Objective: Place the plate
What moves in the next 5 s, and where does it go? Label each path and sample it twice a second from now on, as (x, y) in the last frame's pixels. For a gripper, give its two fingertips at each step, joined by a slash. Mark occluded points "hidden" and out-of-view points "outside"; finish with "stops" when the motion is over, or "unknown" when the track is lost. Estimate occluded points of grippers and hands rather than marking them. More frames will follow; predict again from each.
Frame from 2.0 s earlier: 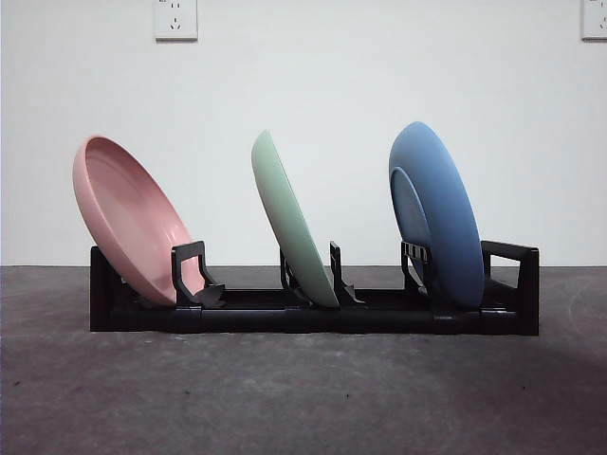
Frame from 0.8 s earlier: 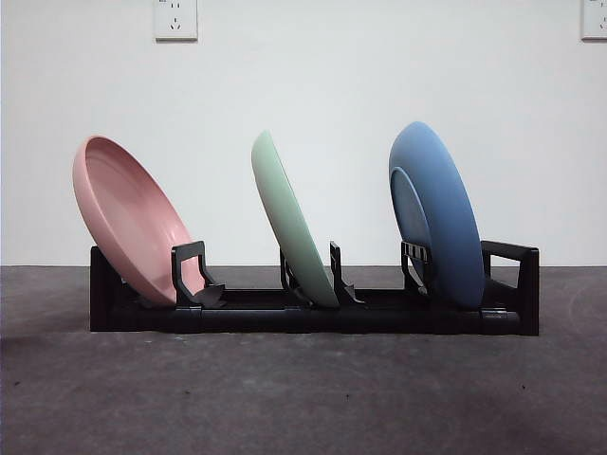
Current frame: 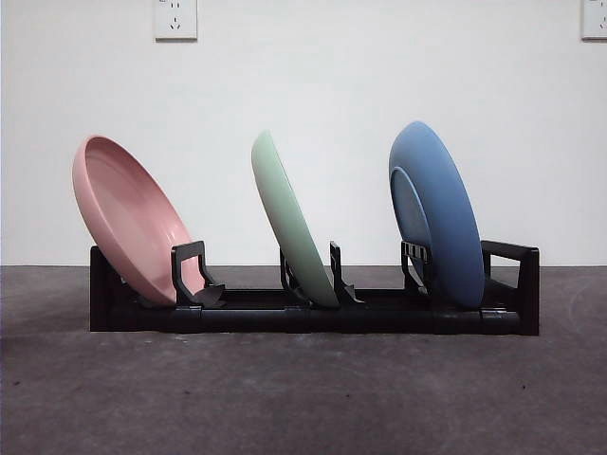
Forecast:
blue plate: (437, 214) (437, 214) (437, 214) (436, 209) (432, 123) (514, 41) (522, 186) (351, 311) (316, 361) (311, 376) (311, 376)
right gripper: outside outside (403, 82)/(446, 117) (397, 126)/(408, 128) (386, 52)/(398, 51) outside (500, 114)/(512, 108) (273, 288)/(284, 275) (209, 362)/(243, 347) (113, 287)/(208, 281) outside

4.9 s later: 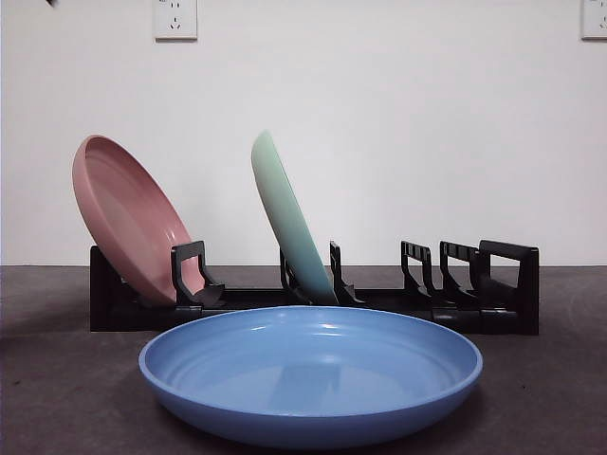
pink plate: (138, 221) (138, 221) (136, 219) (119, 181) (80, 90) (31, 117) (139, 225) (268, 322) (311, 351) stops
left gripper: outside outside (85, 144)/(109, 152) (74, 108)/(82, 113) (45, 35)/(51, 40) outside (18, 167)/(31, 165) (139, 272)/(153, 271) (171, 328)/(185, 327) outside outside

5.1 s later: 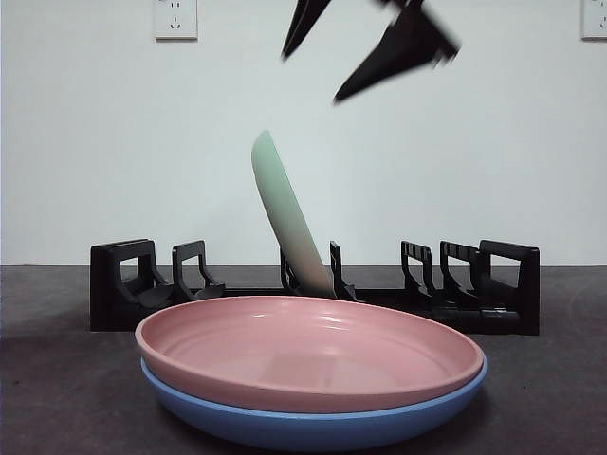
green plate: (292, 220) (292, 219) (291, 173) (398, 122) (375, 159) (320, 299) (309, 338) stops
right gripper: (284, 59)/(335, 101) (248, 144)/(276, 158) (249, 96)/(263, 95) (344, 32)/(355, 30) (338, 109)/(349, 102) (266, 305)/(279, 287) (263, 330)/(294, 303) (400, 59)/(447, 60) (497, 85)/(509, 86) (498, 82)/(504, 84) (497, 82)/(503, 83)

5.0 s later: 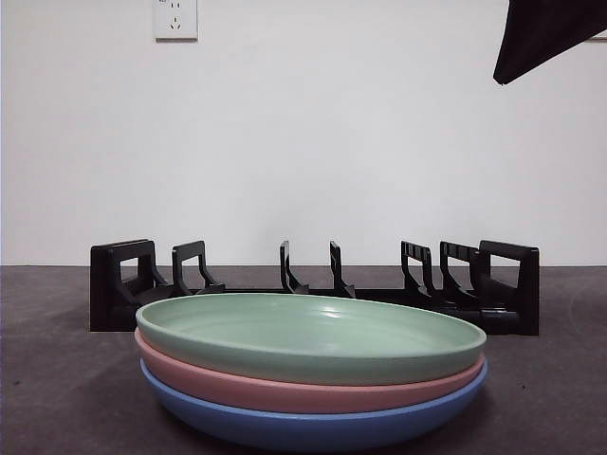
right gripper: (497, 82)/(503, 83) (498, 81)/(504, 82) (500, 76)/(506, 78) (507, 57)/(513, 59) outside outside outside outside outside outside outside

